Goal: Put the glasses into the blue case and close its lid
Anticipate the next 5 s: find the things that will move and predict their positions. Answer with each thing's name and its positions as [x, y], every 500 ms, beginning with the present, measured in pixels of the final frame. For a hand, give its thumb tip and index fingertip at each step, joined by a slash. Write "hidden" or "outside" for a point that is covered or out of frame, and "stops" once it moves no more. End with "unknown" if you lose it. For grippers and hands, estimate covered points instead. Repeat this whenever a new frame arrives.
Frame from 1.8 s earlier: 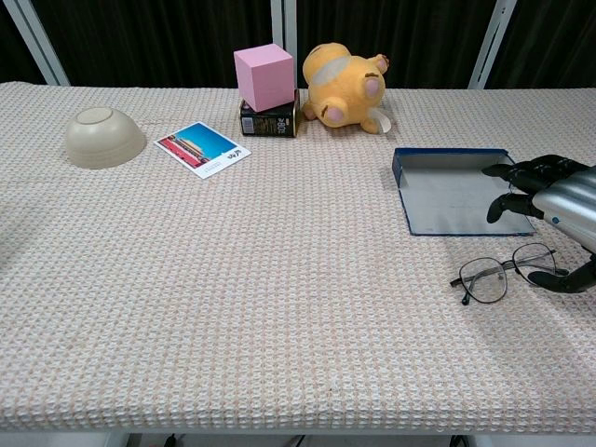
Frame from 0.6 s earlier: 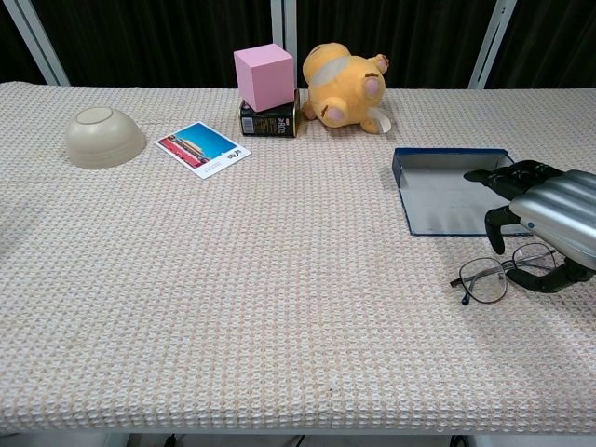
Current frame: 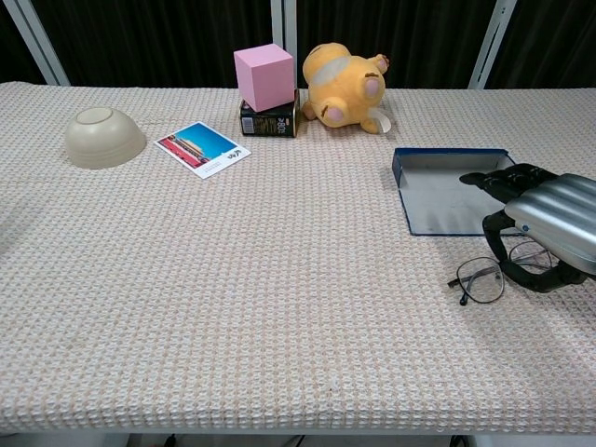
black wire-frame glasses: [505, 272] [500, 252] [483, 201] [465, 179] [458, 177] [452, 175] [451, 177] [451, 176] [447, 170] stops
black and silver robot hand: [501, 264]/[505, 261] [499, 247]/[504, 243] [481, 198]/[486, 193] [462, 174]/[468, 171] [455, 172]/[459, 168] [453, 172]/[452, 163] [467, 182]/[451, 158] [466, 194]/[453, 174] [464, 203]/[445, 171] [471, 223]/[449, 179] [484, 244]/[459, 205]

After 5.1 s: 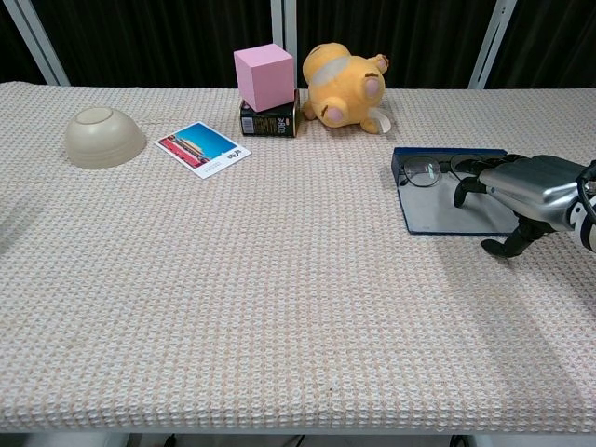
black wire-frame glasses: [446, 170] [444, 169] [436, 170] [444, 178] [451, 192] [462, 200] hidden hidden hidden hidden hidden
blue glasses case: [459, 189] [456, 187] [447, 179] [452, 186] [457, 196] [469, 197] [470, 199] [463, 198] [455, 197] stops
black and silver robot hand: [481, 243]/[457, 206] [469, 232]/[453, 203] [470, 210]/[454, 207] [476, 207]/[455, 195] [474, 204]/[461, 187] [489, 189]/[483, 179] [484, 179]/[479, 169] [470, 166]/[466, 166] [455, 160]/[451, 166] [443, 167]/[423, 122] [450, 160]/[431, 80]

